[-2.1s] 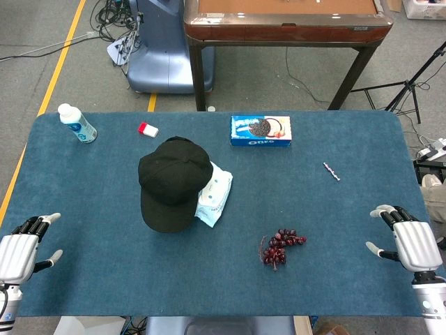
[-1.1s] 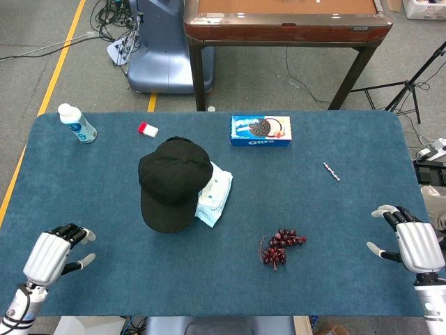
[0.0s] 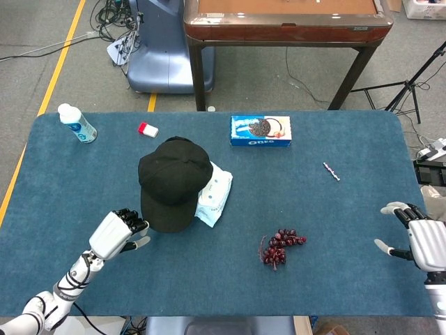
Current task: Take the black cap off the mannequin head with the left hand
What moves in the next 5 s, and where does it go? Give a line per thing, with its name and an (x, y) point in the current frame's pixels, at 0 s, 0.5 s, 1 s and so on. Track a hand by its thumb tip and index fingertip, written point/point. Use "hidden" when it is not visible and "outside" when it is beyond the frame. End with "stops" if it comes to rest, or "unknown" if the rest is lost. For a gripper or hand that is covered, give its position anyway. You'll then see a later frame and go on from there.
left robot hand: (149, 238)/(143, 234) (154, 235)/(148, 231) (160, 234)/(153, 230) (164, 233)/(158, 228) (166, 233)/(164, 222) (164, 231)/(171, 215) (161, 228)/(170, 216) (160, 227)/(168, 217) (157, 225)/(165, 216) (156, 221)/(163, 211) (154, 215)/(161, 205)

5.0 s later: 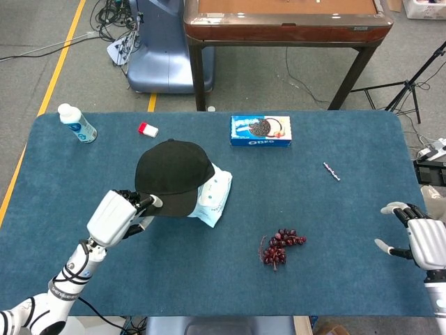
black baseball cap: (172, 178) (171, 174) (174, 169) (175, 160) (172, 150) (164, 146) (139, 143) (115, 135) (104, 143) (93, 174) (97, 195)
left robot hand: (154, 215)/(161, 205) (151, 208)/(157, 199) (155, 200)/(161, 191) (157, 187)/(162, 179) (151, 171)/(155, 163) (140, 151)/(144, 142) (114, 140)/(116, 129) (93, 143)/(96, 133) (86, 160)/(90, 152) (79, 202)/(86, 193) (93, 231)/(101, 218)

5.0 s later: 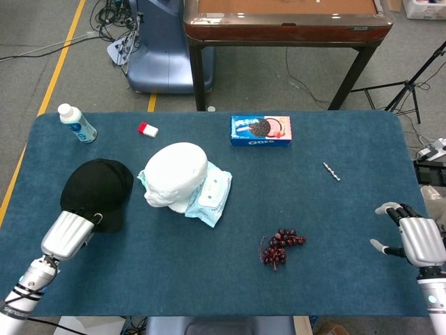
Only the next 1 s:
black baseball cap: (97, 195) (102, 211) (102, 211)
left robot hand: (93, 231)/(101, 218) (77, 262)/(94, 218) (75, 255)/(81, 223)

